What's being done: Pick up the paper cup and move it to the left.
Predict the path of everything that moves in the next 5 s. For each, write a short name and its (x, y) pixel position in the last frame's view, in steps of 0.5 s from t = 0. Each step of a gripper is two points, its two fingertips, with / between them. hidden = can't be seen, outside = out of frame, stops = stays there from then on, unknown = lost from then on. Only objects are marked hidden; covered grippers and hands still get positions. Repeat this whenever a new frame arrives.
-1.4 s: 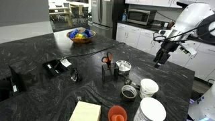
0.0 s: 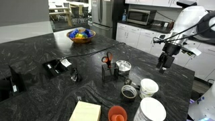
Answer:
gripper: (157, 67)/(161, 72) (158, 71)/(161, 76) (162, 74)/(165, 79) (160, 77)/(158, 79) (152, 74)/(147, 73) (153, 77)/(147, 74) (158, 80)/(149, 77) (157, 81)/(147, 77) (158, 80)/(145, 76) (156, 81)/(143, 77) (155, 83)/(141, 79)

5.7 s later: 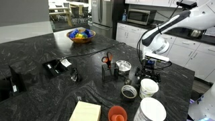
white paper cup: (148, 89) (149, 90) (150, 91) (150, 91) (149, 90) (150, 88) (150, 80) (149, 65) (141, 60) (138, 61) (138, 64)
gripper: (155, 88)/(140, 84) (158, 91)/(143, 87) (159, 94)/(143, 90) (156, 96)/(144, 94) (153, 94)/(148, 93) (152, 89)/(152, 89) (152, 81)/(151, 81) (151, 66)/(151, 66) (141, 61)/(141, 61) (137, 62)/(137, 61) (138, 66)/(138, 65)

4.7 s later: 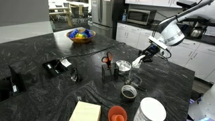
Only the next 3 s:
white paper cup: (137, 62) (139, 65) stops
gripper: (137, 64)/(137, 63) (139, 66)/(139, 66) (140, 67)/(138, 65) (144, 70)/(137, 64) (147, 72)/(139, 65) (151, 72)/(142, 65) (151, 73)/(143, 65)

